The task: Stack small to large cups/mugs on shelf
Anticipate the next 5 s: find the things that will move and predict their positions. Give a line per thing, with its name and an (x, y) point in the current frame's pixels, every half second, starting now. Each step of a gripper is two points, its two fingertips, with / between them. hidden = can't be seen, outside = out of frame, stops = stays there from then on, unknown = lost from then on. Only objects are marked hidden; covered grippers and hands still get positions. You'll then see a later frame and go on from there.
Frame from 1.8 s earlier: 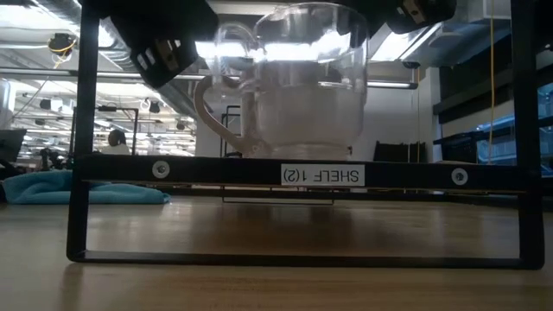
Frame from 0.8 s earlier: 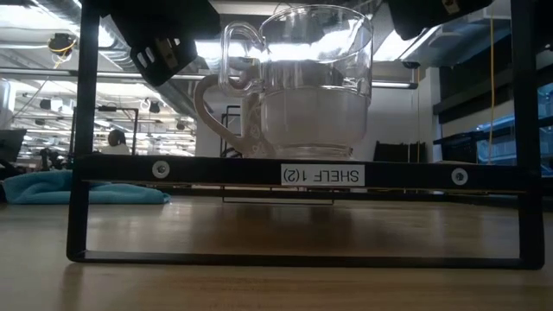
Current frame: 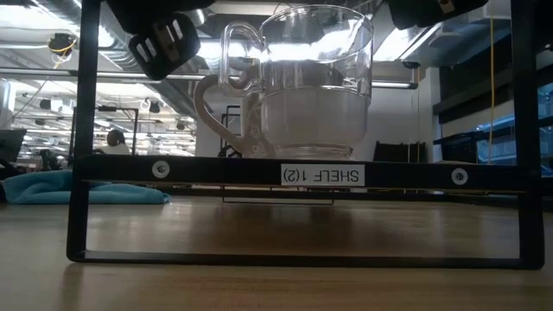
clear glass mug: (308, 84) (303, 83) (299, 83) stops
beige patterned mug: (278, 112) (278, 112) (278, 112) (278, 112) (280, 112) (287, 113) (292, 113) (292, 113) (284, 113) (268, 112) (268, 112)
robot's left gripper: (206, 6)/(204, 1) (200, 1)/outside (210, 11)/(209, 6) (208, 9)/(206, 5) (198, 49)/(196, 45) (221, 49)/(220, 44) (203, 79)/(201, 75) (182, 85)/(182, 85) (183, 99)/(183, 98) (190, 103)/(190, 102) (213, 94)/(213, 93)
robot's right gripper: (406, 20)/(407, 21) (402, 43)/(403, 44) (381, 38)/(382, 38) (377, 35)/(377, 35) (373, 35)/(374, 36) (375, 35)/(375, 36) (400, 46)/(401, 47) (383, 90)/(383, 91) (365, 103)/(371, 105) (353, 103)/(359, 105) (367, 107)/(373, 107)

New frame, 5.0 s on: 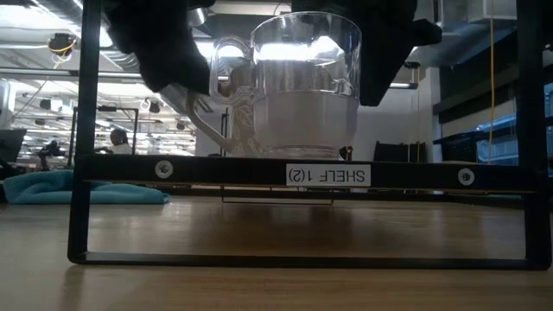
beige patterned mug: (268, 112) (271, 113) (276, 114) (279, 115) (281, 115) stops
robot's left gripper: (213, 94)/(213, 93) (228, 94)/(228, 93) (233, 83)/(233, 82) (240, 78)/(240, 77) (245, 79)/(245, 78) (246, 75)/(246, 74) (252, 73)/(252, 71) (254, 57)/(254, 55) outside outside outside
robot's right gripper: (367, 107)/(373, 107) (368, 106)/(374, 106) (368, 106)/(374, 106) (366, 106)/(372, 106) (365, 106)/(371, 106) (365, 106)/(371, 106) (365, 106)/(371, 106) (365, 105)/(371, 106) (357, 60)/(363, 61) outside outside

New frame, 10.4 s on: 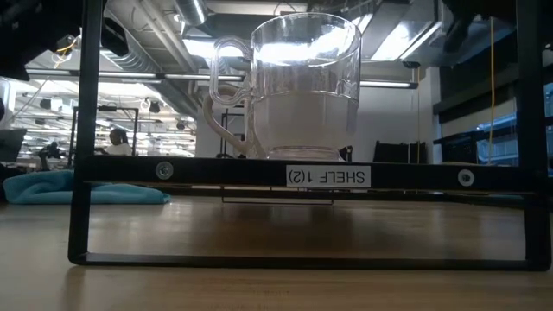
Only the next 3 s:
robot's right gripper: outside outside/(436, 2) (437, 17)/(434, 24) (428, 57)/(425, 62) (429, 98)/(427, 101) stops

